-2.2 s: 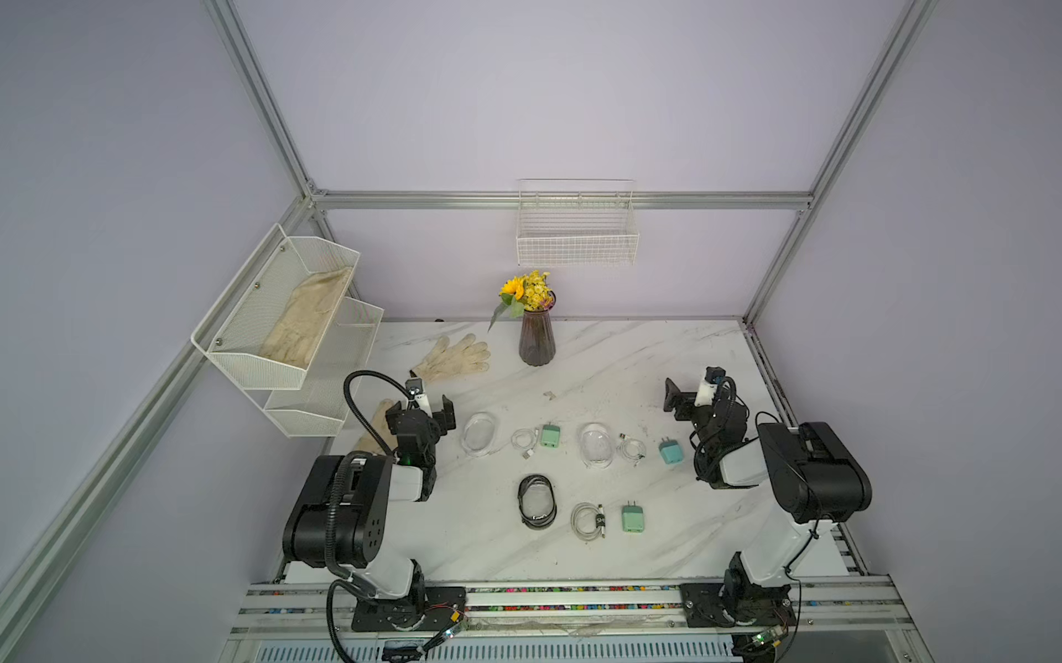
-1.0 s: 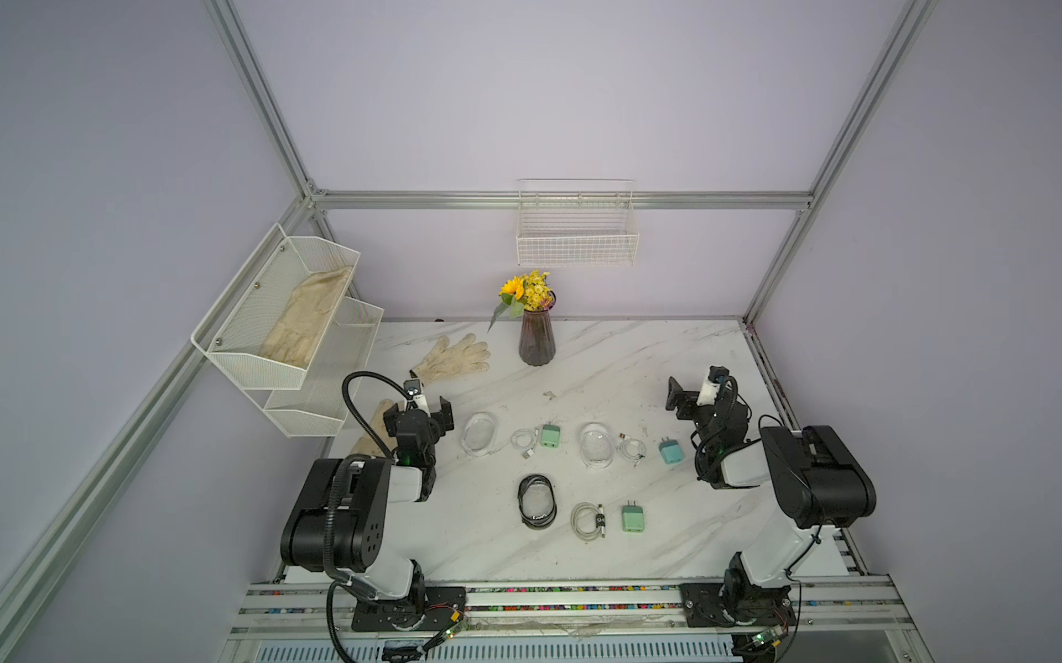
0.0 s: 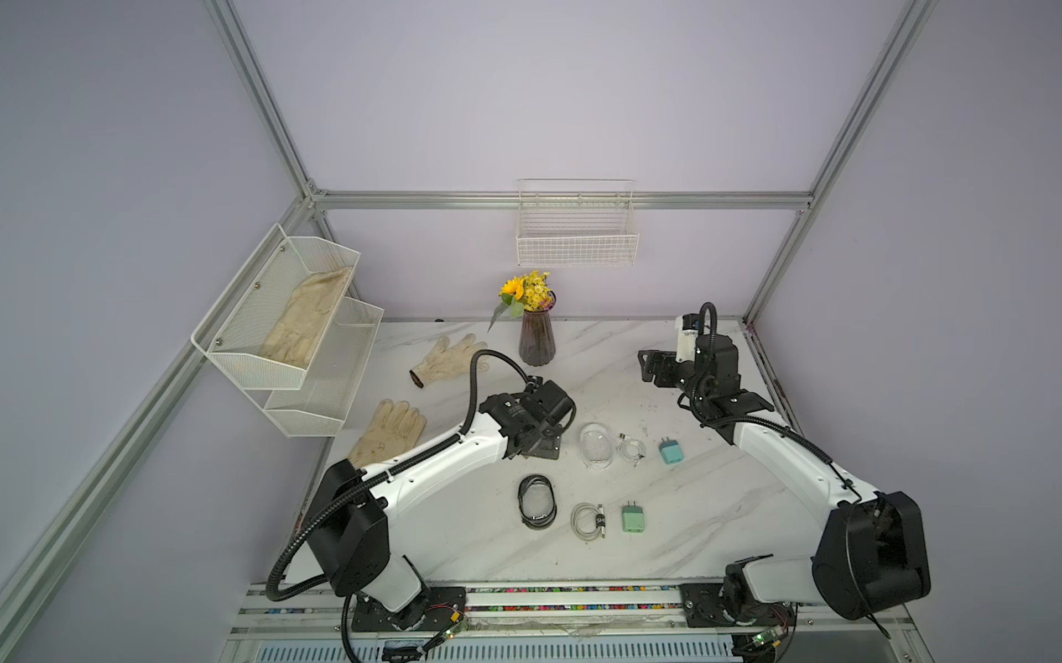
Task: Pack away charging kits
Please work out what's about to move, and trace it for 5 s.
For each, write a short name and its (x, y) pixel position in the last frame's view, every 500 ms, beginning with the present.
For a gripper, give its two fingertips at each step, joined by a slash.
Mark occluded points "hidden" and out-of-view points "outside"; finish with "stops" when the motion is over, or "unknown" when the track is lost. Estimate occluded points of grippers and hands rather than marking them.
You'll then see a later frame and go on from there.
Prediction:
coiled white cable: (587, 520) (587, 520) (587, 520) (587, 520) (587, 520) (587, 520) (587, 520) (588, 520) (590, 520) (580, 507) (567, 497)
robot's left gripper: (509, 435)/(547, 440) (531, 479)/(566, 485) (531, 485)/(557, 489) (530, 497)/(546, 499) (533, 503)/(535, 503) (541, 507)/(542, 507) (543, 506)/(544, 506) (546, 501)/(547, 501) (549, 498)/(550, 498) (550, 495)/(551, 495) (551, 487)/(552, 487)
robot's right gripper: (640, 353)/(673, 355) (632, 362)/(662, 364) (628, 363)/(657, 365) (626, 364)/(654, 366) (615, 371)/(640, 371) (577, 429)/(597, 426) (580, 500)/(603, 498) (593, 517)/(613, 517) (596, 520)/(605, 519) (586, 501)/(592, 501) (576, 497)/(582, 497)

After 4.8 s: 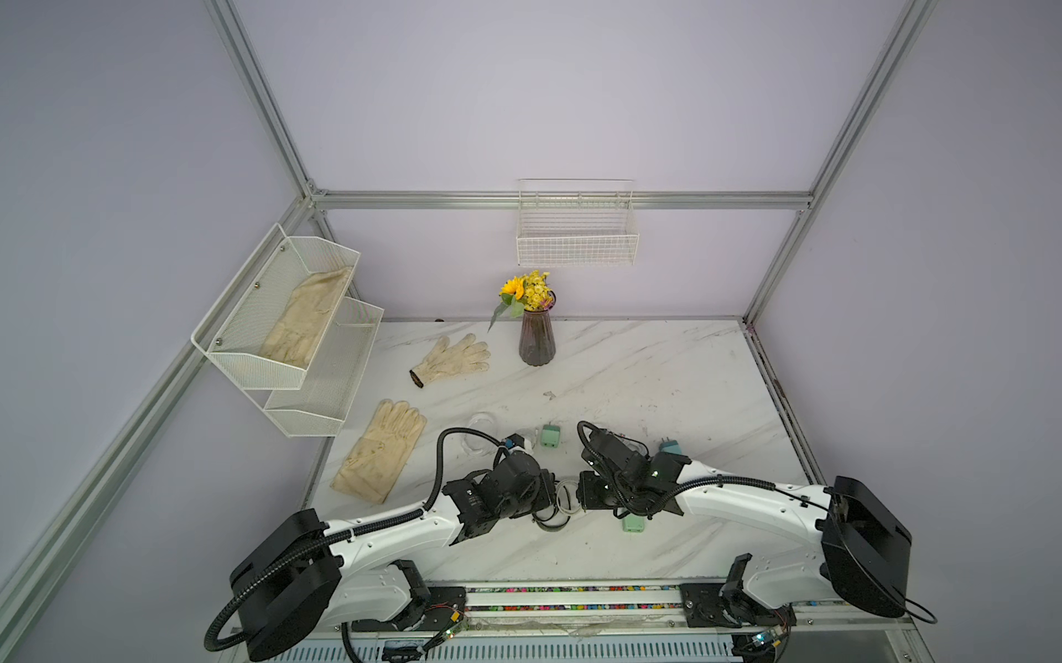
coiled white cable: (569, 496) (564, 499) (554, 494) (553, 497) (552, 501) stops
robot's right gripper: (578, 494)/(584, 494) (579, 499)/(584, 499) (563, 487)/(569, 486) (566, 497)/(571, 496) (560, 495)/(577, 494) (566, 475)/(585, 475) (613, 466)/(646, 472) (624, 501)/(656, 507) (616, 515)/(644, 518) (623, 515)/(641, 517) (610, 494)/(628, 496)

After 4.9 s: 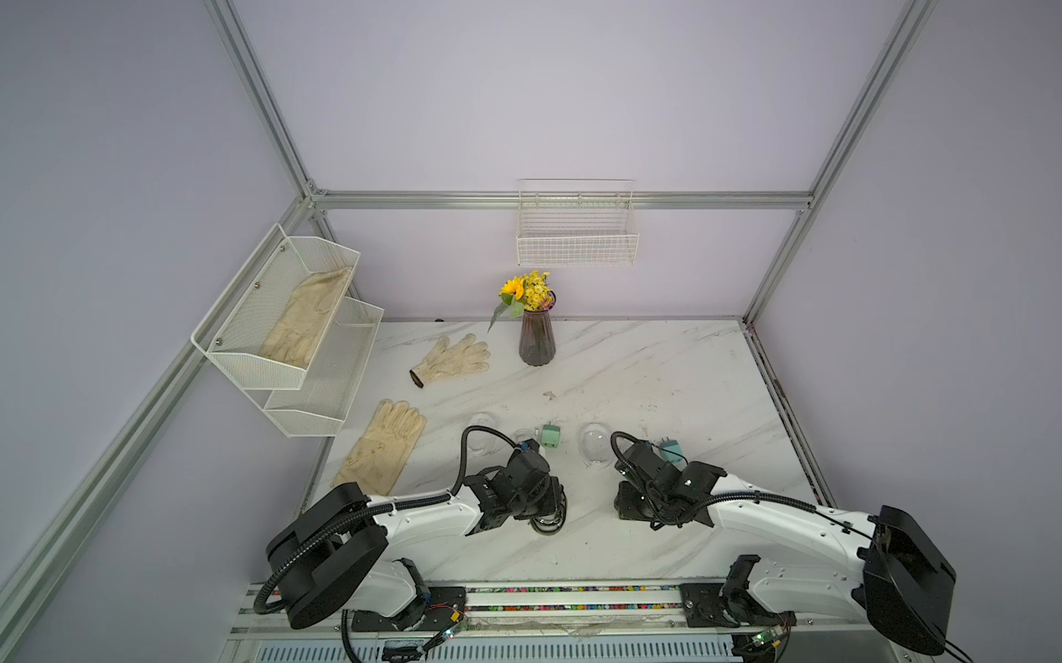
green charger: hidden (571, 482) (570, 488) (566, 499) (561, 499) (558, 500) (558, 501) (558, 501) (554, 505) stops
robot's right gripper: (618, 504)/(636, 506) (574, 477)/(591, 479) (560, 480)/(576, 482) (563, 492)/(578, 494) (551, 493)/(566, 495) (548, 493)/(563, 494) (546, 494)/(561, 495) (547, 491)/(570, 492) (550, 489)/(573, 489) (552, 481)/(567, 480) (549, 493)/(562, 491)

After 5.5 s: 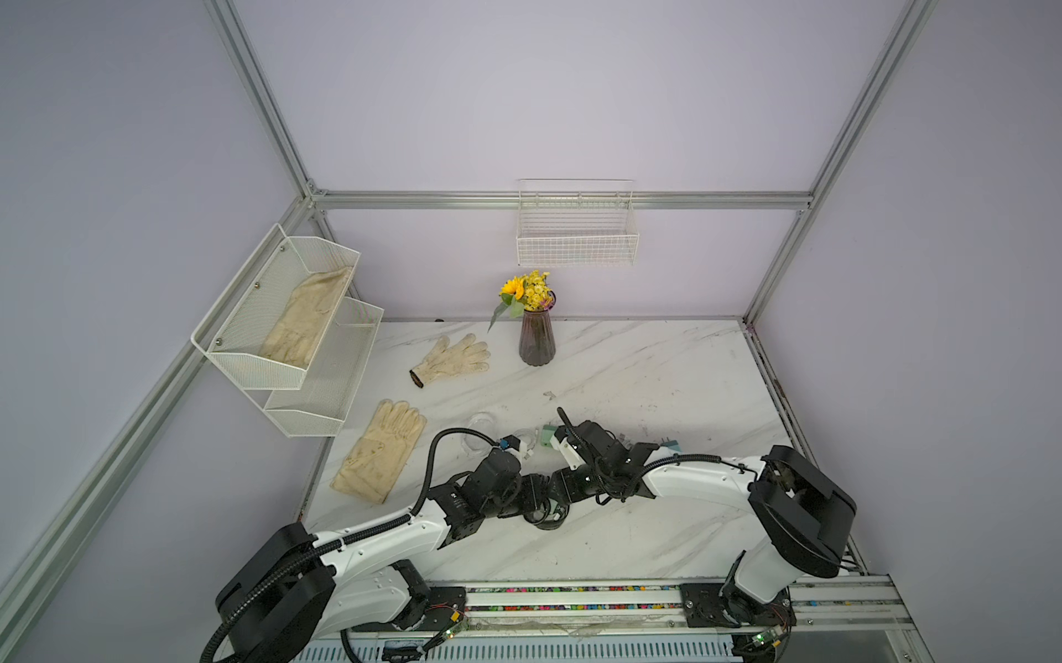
robot's left gripper: (546, 492)/(547, 492) (553, 493)/(556, 493) (536, 490)/(560, 487) (524, 479)/(548, 475) (525, 482)/(549, 478) (526, 491)/(550, 487) (536, 505)/(558, 500) (548, 513)/(570, 506) (559, 509)/(579, 502) (564, 509)/(575, 504) (556, 500)/(566, 495)
robot's right gripper: (546, 494)/(561, 489) (561, 478)/(578, 474) (559, 486)/(575, 483) (553, 492)/(567, 491) (554, 497)/(559, 496) (565, 506)/(567, 506) (574, 508)/(575, 508) (576, 510)/(578, 510) (577, 509)/(578, 509) (578, 508)/(580, 508) (577, 479)/(588, 478)

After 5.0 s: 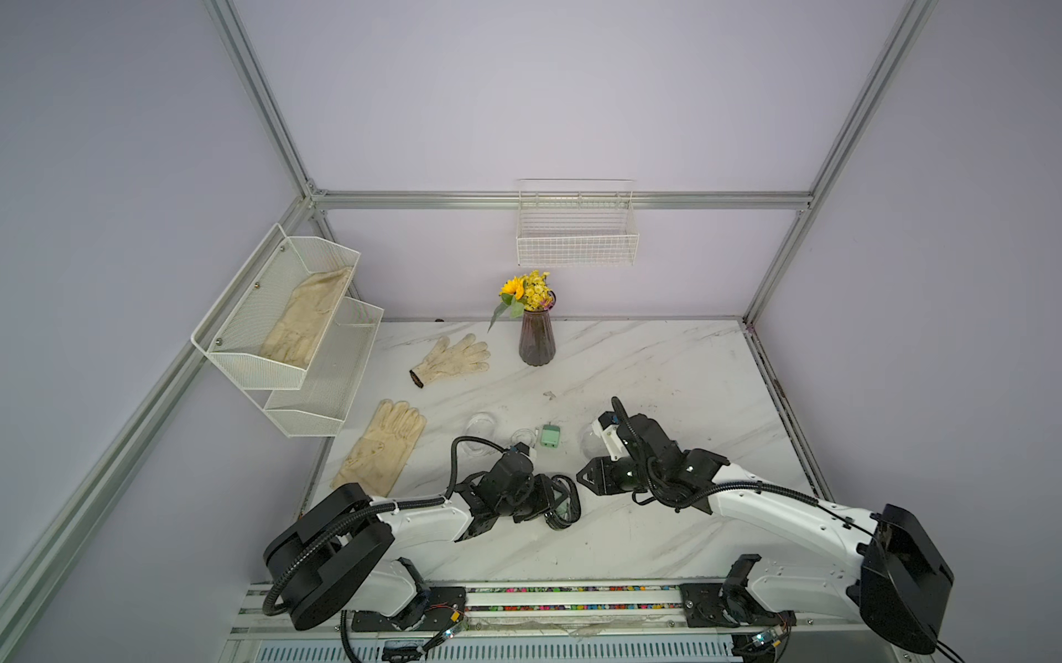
clear pouch with black rim: (561, 501) (564, 475) (568, 449) (571, 423) (570, 420) (569, 416) (569, 411) (573, 409) (568, 409) stops
coiled white cable: (563, 502) hidden hidden hidden hidden hidden hidden (573, 411) (568, 411) stops
green charger: (561, 504) hidden hidden hidden hidden hidden hidden hidden (563, 413) (558, 413) (554, 413)
robot's left gripper: (556, 500)/(566, 495) (554, 448)/(563, 441) (560, 424)/(569, 416) (564, 422)/(572, 414) (565, 420)/(573, 412) (566, 415)/(574, 408) (565, 411)/(572, 403) (565, 409)/(572, 401) (561, 408)/(569, 401) (558, 408)/(566, 402) (552, 409)/(559, 405)
robot's right gripper: (577, 479)/(588, 478) (578, 465)/(590, 462) (564, 450)/(578, 448) (563, 448)/(576, 446) (559, 448)/(572, 447) (562, 439)/(574, 439) (569, 434)/(571, 434) (572, 436)/(573, 436) (581, 439)/(582, 439) (586, 434)/(587, 434) (582, 429)/(582, 428)

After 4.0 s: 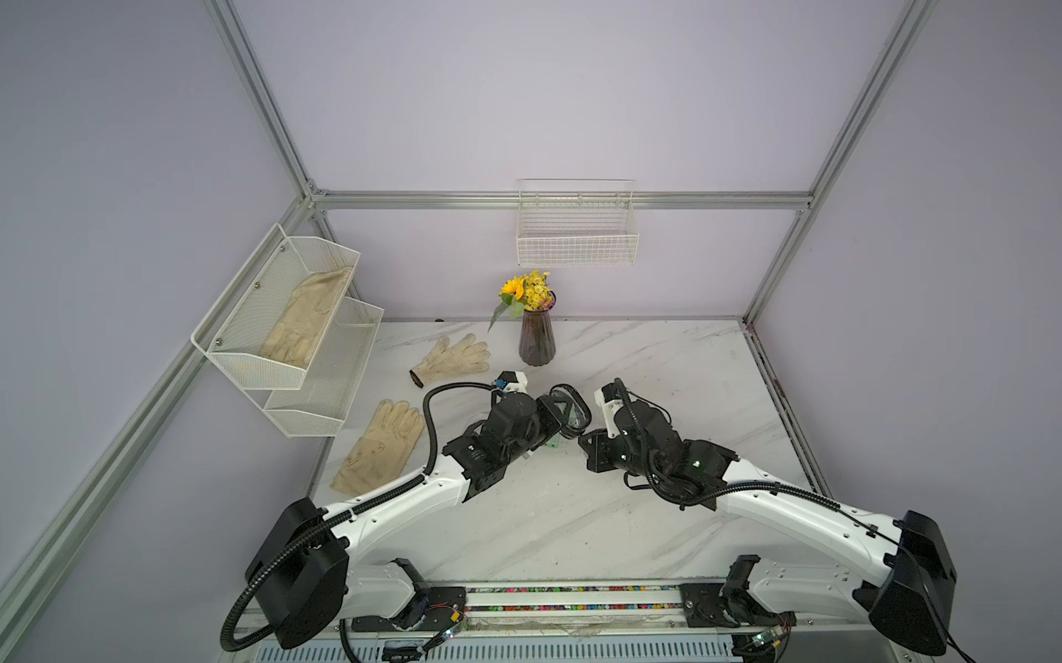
clear pouch with black rim: (568, 409) (564, 409) (560, 409) (558, 416) (558, 433) (567, 447) (573, 455) (572, 452) (572, 440) (574, 424) (570, 421)
coiled white cable: (568, 411) (564, 410) (560, 410) (558, 416) (558, 433) (567, 448) (573, 457) (572, 456) (572, 444) (573, 427) (570, 423)
green charger: (563, 413) (558, 413) (554, 413) (551, 419) (553, 434) (562, 446) (568, 452) (567, 453) (567, 446) (568, 430) (564, 426)
robot's left gripper: (561, 408)/(569, 401) (558, 408)/(566, 402) (552, 409)/(559, 405) (549, 412)/(554, 409) (556, 432)/(561, 431) (570, 449)/(573, 451) (572, 450)/(574, 451) (570, 444)/(574, 446) (569, 425)/(576, 426) (576, 427)/(581, 426) (576, 420)/(581, 418)
robot's right gripper: (581, 439)/(582, 439) (586, 434)/(587, 434) (582, 429)/(582, 428) (580, 432)/(581, 431) (578, 410)/(597, 393) (569, 435)/(580, 424) (574, 441)/(575, 438) (577, 437)/(577, 436) (582, 425)/(582, 425) (586, 411)/(586, 411) (584, 412)/(584, 412)

